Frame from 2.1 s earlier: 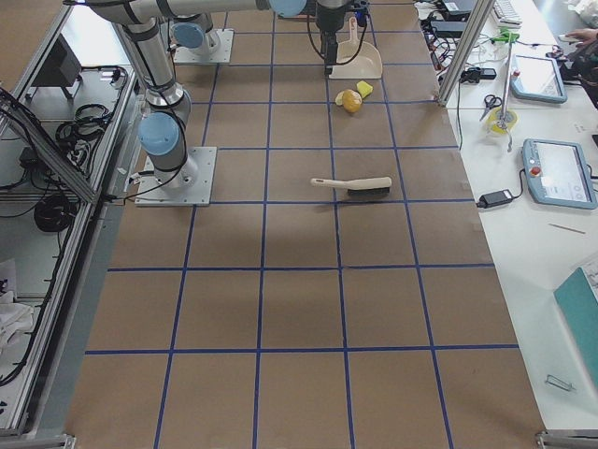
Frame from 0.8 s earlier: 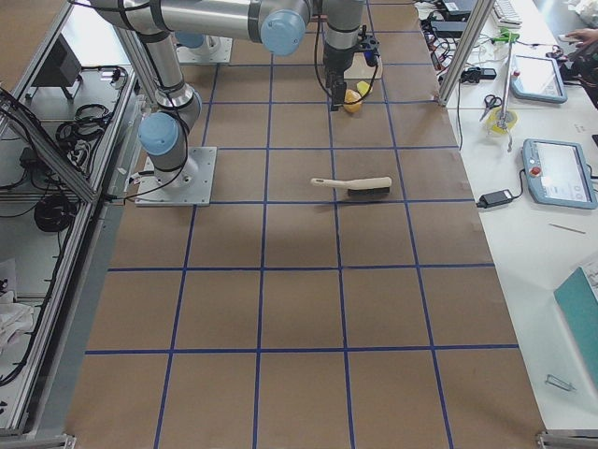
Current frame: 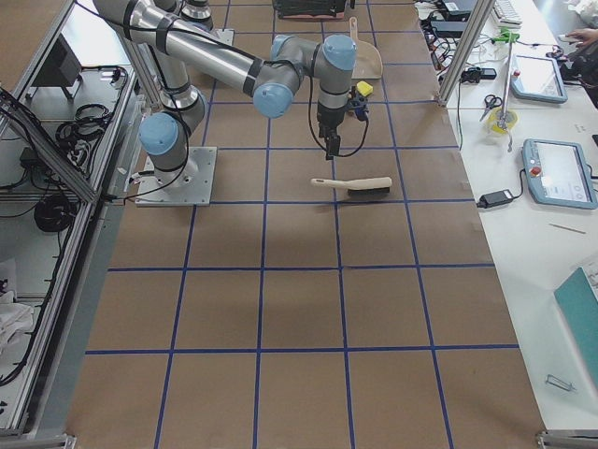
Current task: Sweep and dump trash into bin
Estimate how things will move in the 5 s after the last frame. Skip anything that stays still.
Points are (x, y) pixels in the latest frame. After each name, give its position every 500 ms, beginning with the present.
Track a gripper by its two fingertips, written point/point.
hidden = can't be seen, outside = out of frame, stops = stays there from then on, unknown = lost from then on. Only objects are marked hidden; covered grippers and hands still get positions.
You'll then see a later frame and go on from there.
robot's left gripper: (352, 11)/(336, 18) (365, 24)/(346, 28) (366, 31)/(347, 33) (365, 33)/(346, 35) (363, 34)/(347, 36) stops
robot's right gripper: (323, 138)/(329, 159) (326, 150)/(334, 171) (330, 162)/(338, 183) (328, 171)/(334, 192) (327, 174)/(332, 195) (326, 176)/(330, 195) (326, 178)/(329, 195) (327, 181)/(330, 195) (327, 180)/(330, 194) (326, 184)/(328, 191) (331, 177)/(332, 183)

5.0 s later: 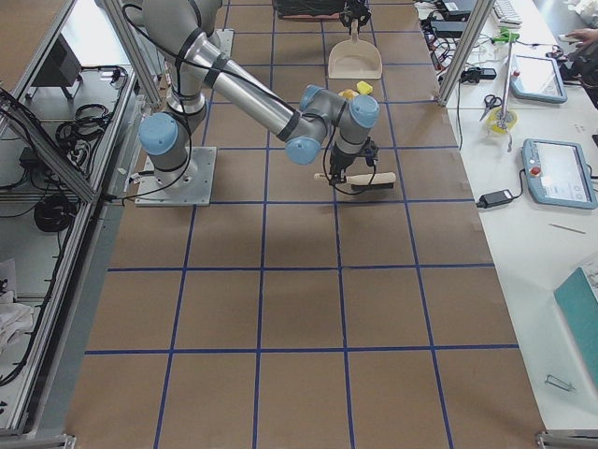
cream hand brush with black bristles: (363, 181) (358, 153) (354, 126) (349, 111) (343, 108) (338, 104) (345, 95) (349, 85) (349, 75) (347, 66) (342, 57)
yellow sponge piece: (364, 89) (364, 89) (364, 89) (364, 89) (364, 89) (364, 89) (366, 84) (369, 79) (373, 74) (374, 71) (372, 69)
round orange-brown bun: (351, 101) (351, 101) (351, 101) (351, 100) (351, 99) (351, 97) (352, 89) (353, 79) (354, 69) (355, 63) (356, 60)
pale bread piece: (341, 97) (341, 97) (341, 97) (341, 97) (341, 96) (341, 95) hidden hidden hidden (344, 63) (344, 63)
robot's right gripper: (331, 178)/(332, 184) (334, 141)/(334, 146) (326, 111)/(325, 116) (316, 99)/(315, 104) (310, 97)/(309, 101) (311, 95)/(310, 99) (319, 86)/(318, 91) (321, 77)/(320, 81) (324, 65)/(322, 70) (321, 56)/(320, 61) (317, 47)/(316, 52)

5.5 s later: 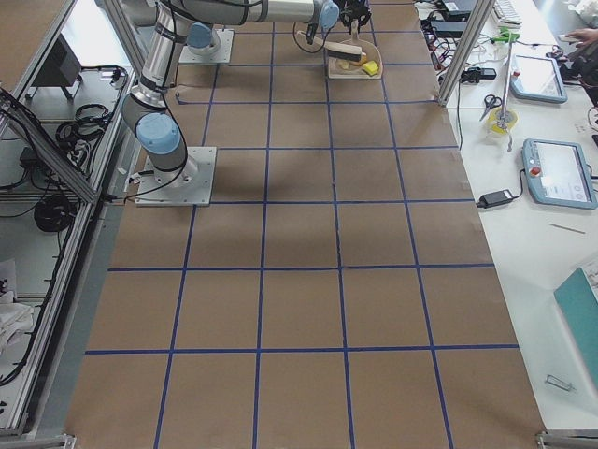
cream hand brush with black bristles: (337, 49) (348, 57) (366, 77) (374, 107) (378, 139) (378, 160) (374, 172) (371, 183) stops
robot's left gripper: (359, 34)/(352, 34) (359, 34)/(352, 34) (361, 36)/(354, 36) (357, 22)/(350, 22) outside outside outside outside outside outside outside
robot's right gripper: (312, 40)/(310, 44) (321, 46)/(319, 50) (337, 68)/(336, 71) (347, 99)/(346, 103) (350, 131)/(350, 136) (344, 162)/(344, 168) (337, 173)/(337, 179) (338, 178)/(338, 184) stops

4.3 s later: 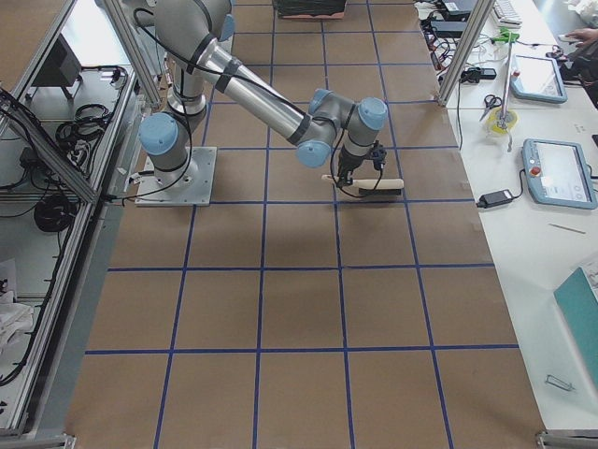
beige dustpan: hidden hidden hidden (340, 3) (350, 25) (360, 48) (361, 55) stops
robot's left gripper: outside outside outside outside (358, 8)/(351, 8) (366, 27)/(359, 27) (362, 33)/(355, 33) (361, 35)/(354, 35) (365, 35)/(353, 35) (368, 25)/(349, 27) (355, 3)/(335, 6)
robot's right gripper: (339, 181)/(339, 187) (338, 181)/(338, 187) (341, 173)/(341, 190) (343, 143)/(342, 164) (336, 112)/(336, 132) (331, 88)/(335, 106) (329, 79)/(334, 98) (327, 76)/(333, 95) (323, 73)/(329, 91) stops

